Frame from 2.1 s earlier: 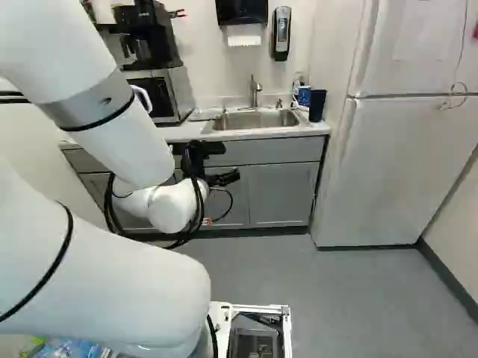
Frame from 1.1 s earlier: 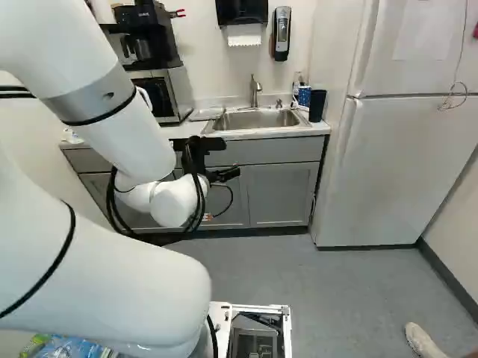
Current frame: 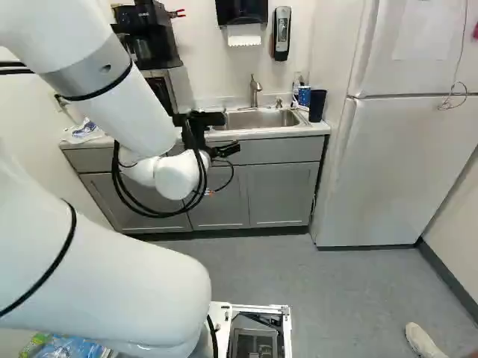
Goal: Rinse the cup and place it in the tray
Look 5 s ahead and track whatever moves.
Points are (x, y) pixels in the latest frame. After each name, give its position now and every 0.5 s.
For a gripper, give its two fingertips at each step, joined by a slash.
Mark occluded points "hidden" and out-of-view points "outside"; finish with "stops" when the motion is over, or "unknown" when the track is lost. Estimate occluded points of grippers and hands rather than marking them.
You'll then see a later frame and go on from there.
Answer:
black robot gripper: (201, 139)/(238, 145) (201, 130)/(238, 136) (201, 121)/(238, 127) (201, 111)/(238, 117) (201, 104)/(239, 110) (202, 96)/(239, 102) (201, 89)/(239, 95) (201, 83)/(238, 89) (201, 77)/(238, 83) (200, 71)/(238, 77) (200, 65)/(238, 70)

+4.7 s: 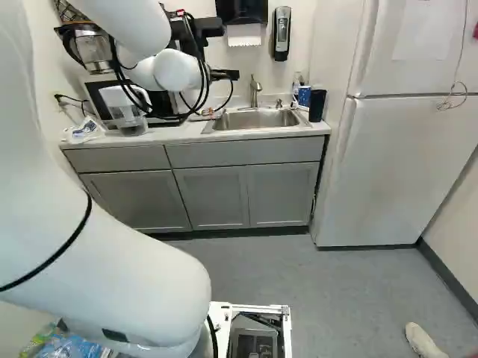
dark plastic cup: (317, 105) (317, 105) (317, 105) (317, 105) (318, 106) (315, 107) (310, 108) (299, 109) (287, 111) (291, 113) (297, 115)
metal faucet handle: (252, 80) (252, 80) (252, 80) (252, 80) (252, 80) (247, 80) (240, 80) (226, 80) (211, 82) stops

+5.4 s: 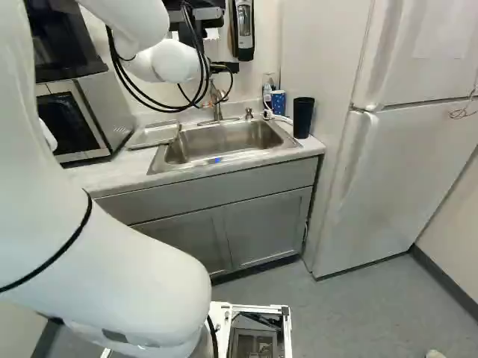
black robot gripper: (200, 63)/(238, 68) (200, 63)/(238, 68) (201, 63)/(238, 68) (201, 63)/(238, 68) (202, 63)/(239, 67) (204, 67)/(240, 71) (206, 71)/(241, 75) (208, 75)/(242, 79) (210, 77)/(243, 81) (211, 77)/(243, 82) (211, 74)/(243, 78)

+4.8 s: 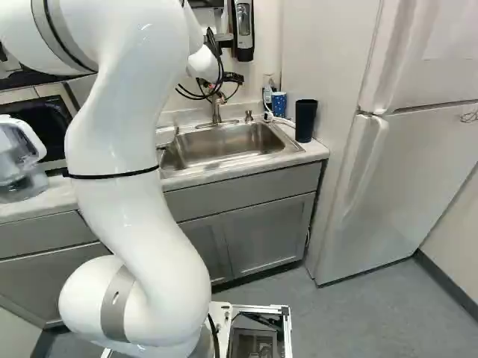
black robot gripper: (211, 76)/(243, 80) (211, 71)/(243, 75) (210, 68)/(242, 71) (209, 68)/(242, 71) (208, 68)/(241, 72) (206, 69)/(240, 72) (203, 76)/(240, 79) (201, 87)/(239, 90) (198, 102)/(238, 102) (196, 113)/(237, 113) (196, 113)/(237, 112)

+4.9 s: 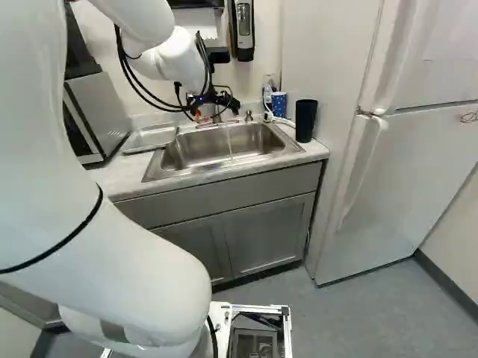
black robot gripper: (196, 113)/(237, 113) (195, 112)/(236, 112) (201, 107)/(241, 109) (206, 102)/(245, 105) (211, 96)/(249, 101) (216, 92)/(252, 97) (223, 83)/(259, 89) (232, 72)/(268, 78) (239, 75)/(274, 83) (245, 82)/(280, 90) (253, 87)/(288, 98)

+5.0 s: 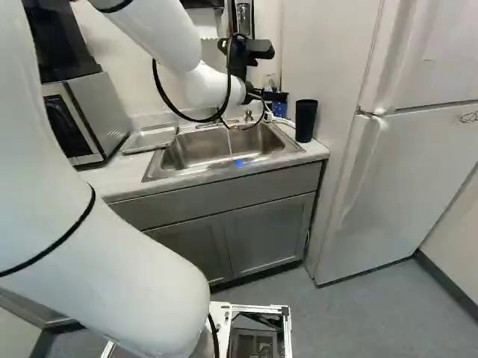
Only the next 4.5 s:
black robot gripper: (253, 87)/(288, 98) (261, 93)/(296, 105) (272, 97)/(304, 111) (279, 102)/(309, 116) (283, 107)/(310, 120) (286, 109)/(312, 122) (291, 110)/(315, 122) (294, 110)/(316, 120) stops

